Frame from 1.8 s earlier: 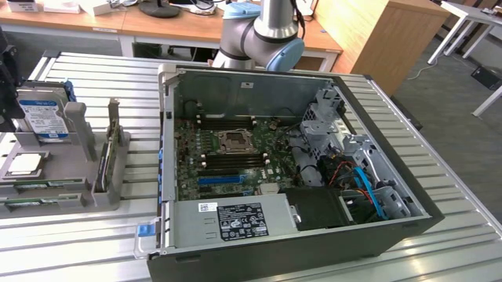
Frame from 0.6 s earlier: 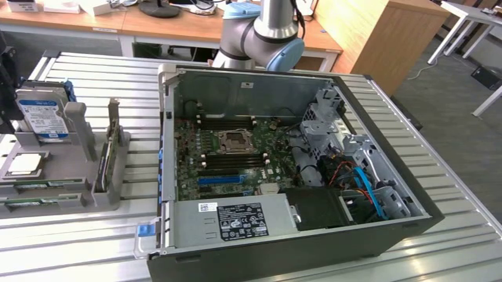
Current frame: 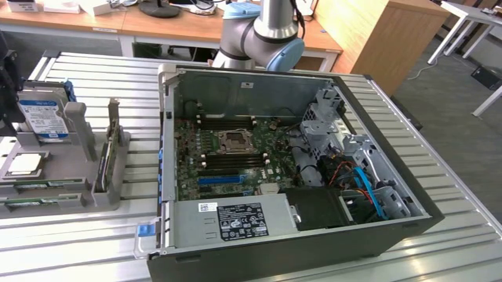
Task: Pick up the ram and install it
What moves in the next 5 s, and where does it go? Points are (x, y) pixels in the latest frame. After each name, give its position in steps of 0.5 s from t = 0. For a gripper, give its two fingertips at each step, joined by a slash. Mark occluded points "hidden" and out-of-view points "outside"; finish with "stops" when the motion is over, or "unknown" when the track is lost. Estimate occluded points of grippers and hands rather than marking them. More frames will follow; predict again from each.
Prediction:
black robot gripper: (15, 136)/(24, 121) (16, 138)/(25, 124) (17, 140)/(26, 125) (16, 141)/(25, 126) (14, 144)/(23, 129) (12, 146)/(21, 132) (10, 150)/(20, 135) (9, 154)/(18, 138) (8, 156)/(17, 140) (9, 157)/(18, 142) (10, 159)/(20, 144)

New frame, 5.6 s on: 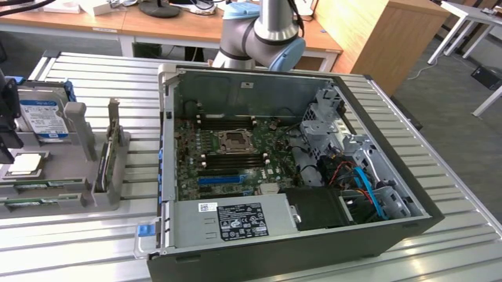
black robot gripper: (13, 163)/(22, 146) (13, 164)/(23, 148) (13, 166)/(22, 150) (11, 169)/(21, 152) (10, 172)/(20, 155) (10, 174)/(20, 157) (11, 175)/(20, 158) (13, 178)/(22, 161) (15, 181)/(24, 163) (17, 184)/(26, 166) (20, 188)/(28, 170)

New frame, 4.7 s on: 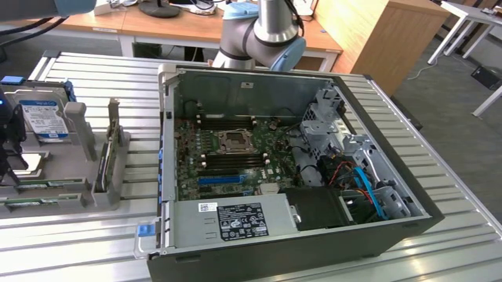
black robot gripper: (18, 185)/(27, 168) (21, 189)/(30, 172) (22, 193)/(31, 175) (21, 195)/(31, 177) (23, 198)/(32, 180) (24, 201)/(33, 183) (26, 203)/(34, 186) (27, 205)/(36, 188) stops

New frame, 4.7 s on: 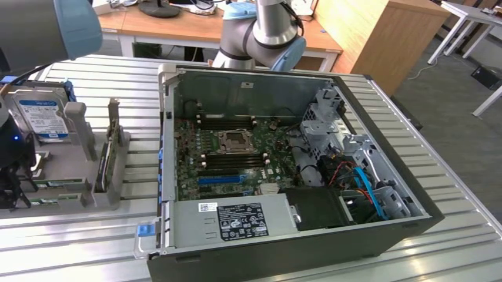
black robot gripper: (29, 207)/(37, 190) (30, 207)/(38, 190) (31, 207)/(39, 190) (32, 207)/(39, 191) (34, 207)/(42, 191) (39, 207)/(46, 191) (44, 207)/(50, 190) stops

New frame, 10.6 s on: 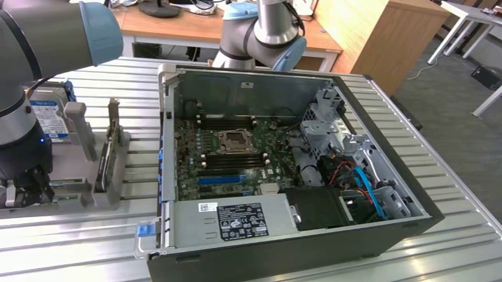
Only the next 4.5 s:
green RAM stick: (40, 201) (40, 200) (39, 200) (35, 196) (30, 192) (26, 188) (21, 183) (16, 177) (18, 171) (20, 167)
black robot gripper: (48, 201)/(49, 197) (47, 200)/(49, 196) (47, 199)/(49, 195) (45, 195)/(46, 191) (42, 191)/(43, 187) (39, 186)/(40, 182) (36, 181)/(37, 177) (32, 175)/(34, 171) (29, 168)/(30, 164) (27, 164)/(28, 161)

